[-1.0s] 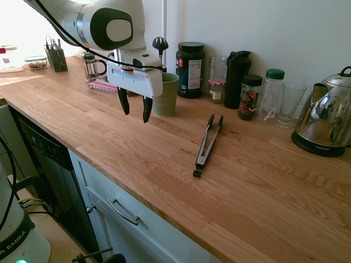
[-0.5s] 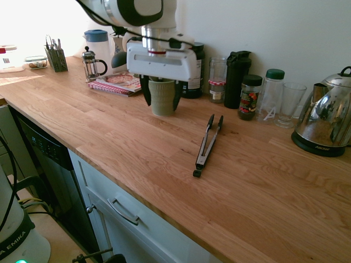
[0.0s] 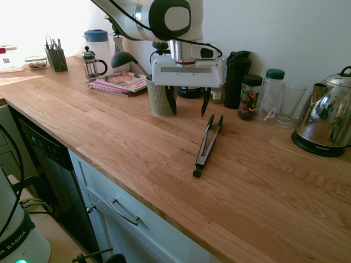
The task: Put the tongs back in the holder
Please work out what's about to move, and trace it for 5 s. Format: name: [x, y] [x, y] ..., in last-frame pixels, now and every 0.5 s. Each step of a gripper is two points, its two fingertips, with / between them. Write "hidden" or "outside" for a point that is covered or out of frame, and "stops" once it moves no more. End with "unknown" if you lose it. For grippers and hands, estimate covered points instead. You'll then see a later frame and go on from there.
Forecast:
metal tongs with black tips: [208, 145] [208, 145] [208, 145] [208, 145] [206, 145] [207, 122] [211, 85] [209, 41] [169, 21] [165, 41] [165, 54]
gripper: [202, 113]/[177, 111] [211, 124]/[188, 121] [212, 129]/[189, 126] [211, 129]/[191, 126] [207, 130]/[197, 128] [204, 130]/[202, 129] [208, 80]/[208, 80] [208, 30]/[208, 30] outside [162, 24]/[162, 24] [160, 38]/[160, 38]

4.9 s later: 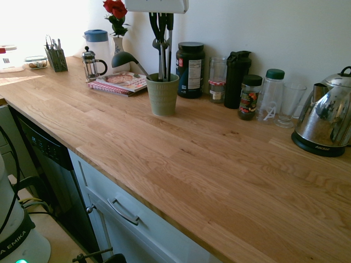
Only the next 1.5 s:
metal tongs with black tips: [165, 53] [164, 58] [166, 67] [166, 67]
gripper: [161, 37]/[161, 37] [159, 39]/[159, 39] [162, 35]/[154, 34] [192, 63]/[173, 60]

